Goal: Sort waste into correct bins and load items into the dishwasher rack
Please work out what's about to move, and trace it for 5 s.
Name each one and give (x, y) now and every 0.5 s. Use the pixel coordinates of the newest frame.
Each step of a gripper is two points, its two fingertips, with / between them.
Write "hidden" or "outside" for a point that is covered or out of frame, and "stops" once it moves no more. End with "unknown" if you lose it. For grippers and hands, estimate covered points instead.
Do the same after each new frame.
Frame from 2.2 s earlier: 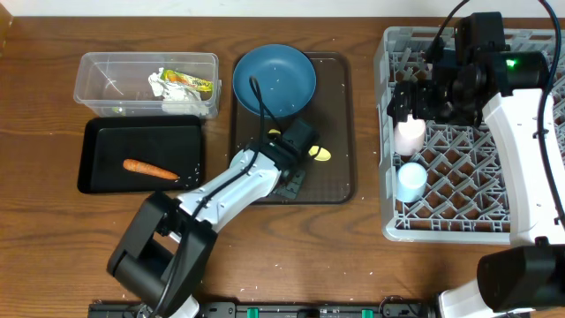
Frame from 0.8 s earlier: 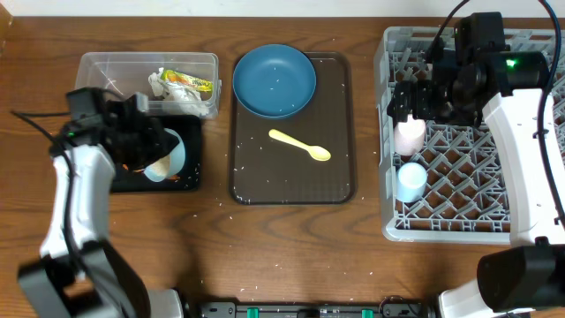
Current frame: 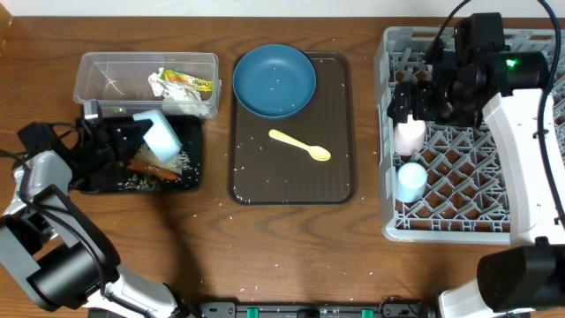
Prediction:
light blue bowl: (159, 135) (154, 138) (156, 139) (154, 136) (153, 133) (215, 153) (270, 170) (275, 175) stops
robot's left gripper: (153, 124)/(152, 124) (145, 124)/(145, 124) (145, 124)/(144, 123) (143, 122)/(142, 121) (142, 117)/(142, 116) (250, 124)/(250, 123) (291, 168)/(292, 169) (281, 168)/(297, 172) (212, 136)/(237, 131) (180, 142)/(205, 133) (180, 143)/(205, 134)
robot's right gripper: (389, 112)/(433, 115) (389, 111)/(433, 115) (389, 112)/(433, 116) (389, 112)/(433, 116) (389, 112)/(433, 116) (388, 112)/(433, 116) (388, 113)/(433, 116) (388, 113)/(432, 117) (339, 105)/(378, 100) (281, 152)/(310, 147) (291, 178)/(298, 177)

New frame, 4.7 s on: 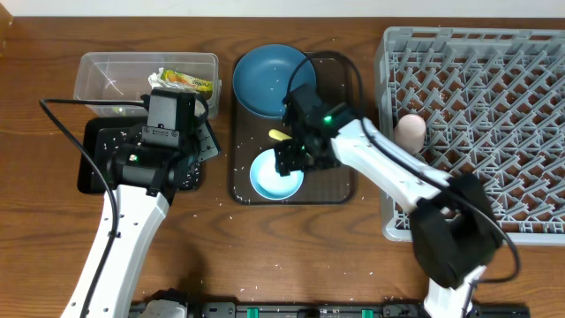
light blue bowl: (275, 175) (275, 178) (346, 112) (472, 28) (471, 44) (450, 75) (435, 99) (428, 102) stops
dark blue plate: (274, 81) (274, 81) (274, 81) (274, 81) (274, 81) (274, 81) (274, 81) (274, 81) (274, 81) (274, 89) (275, 101)
yellow plastic spoon: (300, 145) (300, 145) (300, 145) (300, 145) (300, 145) (300, 145) (300, 145) (300, 145) (300, 145) (301, 150) (301, 157)
robot's right gripper: (277, 169)/(304, 165) (299, 178)/(299, 178) (389, 94)/(389, 94) (501, 49)/(501, 49) (482, 50)/(482, 50) (454, 68)/(460, 66) (415, 75)/(443, 61) (378, 56)/(422, 43) (320, 61)/(353, 58) (302, 97)/(314, 100) (310, 112)/(317, 114)

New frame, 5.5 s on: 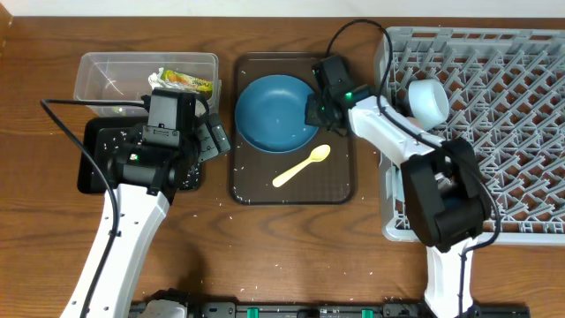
dark blue plate: (276, 114) (301, 62) (325, 11) (358, 4) (450, 9) (514, 23) (522, 42) (528, 50) (539, 48) (530, 54) (526, 60)
robot's right gripper: (319, 112)/(319, 112) (369, 34)/(369, 34) outside outside outside outside outside outside outside outside (561, 33)/(563, 32)

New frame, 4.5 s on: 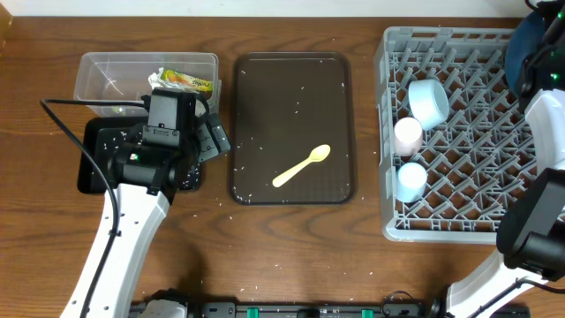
yellow plastic spoon: (302, 165) (302, 165) (302, 165) (302, 165) (302, 165) (302, 165) (302, 165) (302, 165) (300, 167) (306, 173) (318, 180)
robot's right gripper: outside (561, 33)/(563, 32) (520, 37)/(537, 32) (532, 57)/(558, 57) (511, 50)/outside (453, 37)/(503, 37) (311, 103)/(339, 94) (308, 142)/(329, 139) (315, 154)/(330, 153) (323, 153)/(323, 153) (308, 155)/(328, 154)

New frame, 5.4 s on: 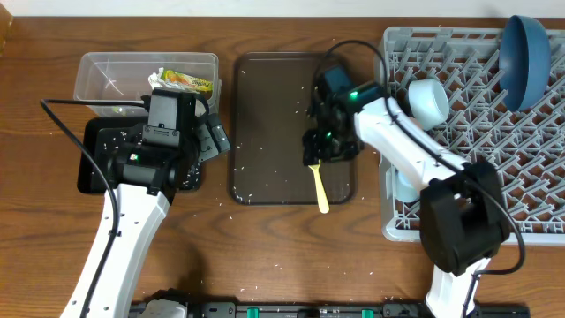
yellow plastic spoon: (318, 180) (318, 180) (308, 183) (304, 184) (333, 135) (396, 114) (437, 125) (450, 145) (463, 166) (465, 169) (454, 177)
robot's right gripper: (303, 164)/(324, 162) (303, 182)/(323, 179) (293, 187)/(310, 186) (300, 189)/(300, 189) (309, 162)/(309, 162) (418, 100)/(418, 100) (452, 138)/(452, 138) (452, 169)/(452, 169) (464, 167)/(467, 168) (464, 166)/(465, 166) (439, 165)/(488, 164)

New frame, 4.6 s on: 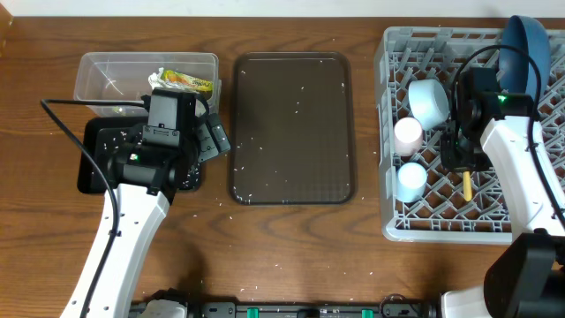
yellow plastic spoon: (464, 169) (451, 179) stops
robot's left gripper: (171, 147)/(215, 131) (171, 147)/(215, 131) (171, 147)/(215, 131) (171, 147)/(215, 131) (171, 147)/(215, 131) (171, 147)/(215, 131) (171, 147)/(215, 131) (171, 147)/(215, 131) (169, 132)/(214, 118) (149, 155)/(197, 146) (155, 170)/(204, 170)
robot's right gripper: (461, 165)/(469, 165) (434, 165)/(483, 164) (448, 128)/(507, 131) (485, 143)/(559, 148) (455, 153)/(518, 155) (425, 180)/(474, 182) stops

